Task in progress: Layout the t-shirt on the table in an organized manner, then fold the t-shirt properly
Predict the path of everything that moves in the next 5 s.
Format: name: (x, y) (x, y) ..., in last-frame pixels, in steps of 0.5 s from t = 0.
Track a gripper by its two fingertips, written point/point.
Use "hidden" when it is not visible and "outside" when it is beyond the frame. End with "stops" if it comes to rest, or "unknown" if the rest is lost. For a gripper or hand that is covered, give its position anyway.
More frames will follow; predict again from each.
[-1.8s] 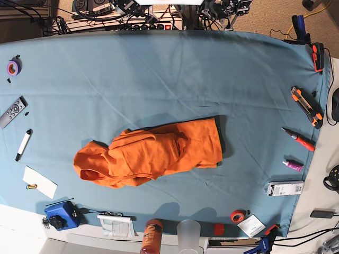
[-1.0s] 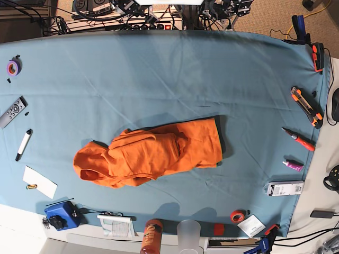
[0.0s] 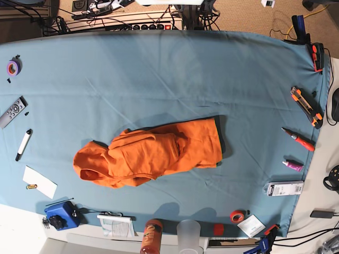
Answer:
robot's left gripper: outside outside outside outside outside (274, 36)/(273, 35) (266, 104)/(265, 104) (231, 126)/(220, 120) (202, 147)/(186, 134) (175, 158)/(159, 148) (158, 150)/(156, 150)
robot's right gripper: outside outside outside (82, 24)/(81, 24) (62, 34)/(61, 34) (95, 62)/(95, 62) (90, 91)/(89, 91) (95, 87)/(91, 88) (96, 97)/(84, 98) (74, 96)/(63, 96) (74, 103)/(62, 104)

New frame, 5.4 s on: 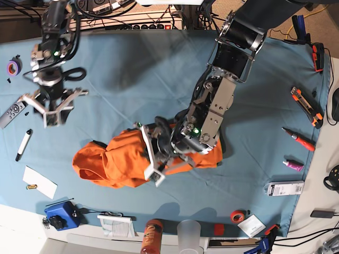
orange t-shirt: (149, 154) (150, 155) (153, 158) (153, 158) (153, 158) (154, 159) stops
robot's left gripper: (146, 157)/(145, 156) (153, 164)/(152, 163) (158, 194)/(157, 193) (185, 210)/(169, 202) (187, 203)/(171, 194) (202, 147)/(188, 138) (206, 138)/(193, 130) stops
robot's right gripper: (65, 115)/(54, 116) (58, 128)/(47, 131) (64, 149)/(53, 151) (81, 163)/(72, 166) (82, 162)/(72, 165) (77, 174)/(77, 175) (71, 194)/(71, 194) (84, 173)/(74, 179) (85, 164)/(77, 172) (86, 156)/(78, 163) (94, 169)/(92, 171)

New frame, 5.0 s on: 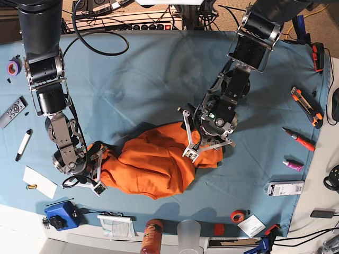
orange t-shirt: (156, 160) (157, 160) (159, 159) (152, 160) (138, 157) (132, 152) (138, 150) (147, 150) (148, 149) (146, 147) (145, 146)
robot's left gripper: (206, 138)/(192, 130) (207, 137)/(193, 129) (200, 124)/(188, 113) (193, 124)/(192, 124) (211, 143)/(210, 143) (242, 142)/(241, 141) (231, 170)/(230, 170) (243, 169)/(227, 164) (216, 137)/(201, 132) (215, 136)/(200, 133) (182, 125)/(181, 125)
robot's right gripper: (94, 169)/(92, 171) (74, 173)/(73, 173) (74, 178)/(74, 179) (74, 193)/(73, 193) (45, 197)/(44, 197) (15, 190)/(14, 190) (36, 160)/(36, 160) (41, 161)/(41, 160) (42, 158)/(41, 158) stops

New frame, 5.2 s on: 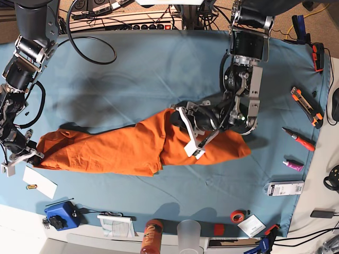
orange t-shirt: (144, 145) (140, 124) (140, 123) (140, 121) (140, 121) (140, 121) (140, 121) (139, 121) (139, 120) (129, 116) (113, 104)
robot's left gripper: (173, 124)/(172, 124) (156, 79)/(155, 78) (151, 71)/(144, 64) (161, 88)/(152, 76) (219, 110)/(206, 105) (252, 113)/(239, 110) (250, 114)/(237, 111) (249, 114)/(237, 111) (248, 106)/(235, 102) (238, 99)/(226, 95) (230, 93)/(220, 88)
robot's right gripper: (42, 159)/(41, 159) (41, 162)/(40, 162) (41, 162)/(40, 161) (43, 164)/(38, 163) (64, 181)/(58, 183) (148, 156)/(141, 160) (147, 135)/(141, 139) (142, 153)/(142, 153) (85, 159)/(84, 159) (36, 119)/(35, 119) (33, 67)/(33, 67)

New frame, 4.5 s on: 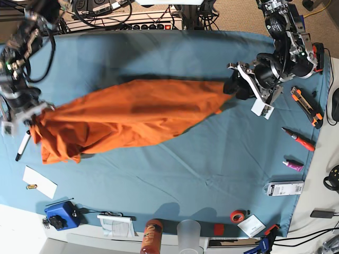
orange t-shirt: (129, 116) (113, 104) (110, 101) (110, 101) (115, 108) (133, 133) (133, 149) (129, 151) (129, 150) (129, 150) (126, 153)
robot's left gripper: (238, 99)/(226, 95) (230, 93)/(220, 88) (223, 102)/(212, 96) (211, 106)/(200, 100) (208, 123)/(207, 123) (219, 184)/(215, 182) (226, 164)/(214, 160) (202, 111)/(193, 109) (183, 116)/(172, 114) (182, 118)/(171, 117) (178, 130)/(177, 130)
robot's right gripper: (36, 119)/(35, 119) (33, 67)/(33, 67) (31, 68)/(30, 68) (31, 68)/(31, 68) (31, 90)/(30, 90) (44, 125)/(44, 125) (30, 166)/(30, 166) (21, 166)/(20, 166) (23, 161)/(23, 160) stops

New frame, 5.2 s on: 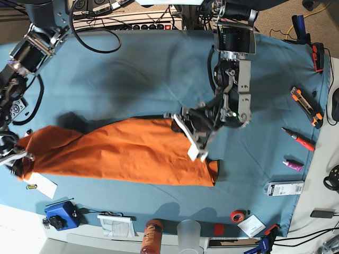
orange t-shirt: (124, 154) (114, 160) (148, 140) (153, 123) (178, 113) (193, 105) (199, 102) stops
robot's left gripper: (176, 131)/(175, 131) (222, 166)/(221, 166) (230, 130)/(229, 130) (271, 101)/(270, 100) (319, 105)/(317, 105) (319, 103)/(318, 103) (325, 102)/(324, 101) (326, 102)/(325, 102) (326, 102)/(325, 102) (326, 103)/(325, 103) (326, 100)/(325, 100)
robot's right gripper: (23, 170)/(23, 170) (8, 173)/(8, 173) (28, 140)/(28, 140) (12, 122)/(12, 122) outside (18, 125)/(17, 125) (114, 114)/(105, 120) (135, 85)/(127, 91) (140, 76)/(132, 82) (142, 75)/(141, 75) (116, 103)/(116, 103)

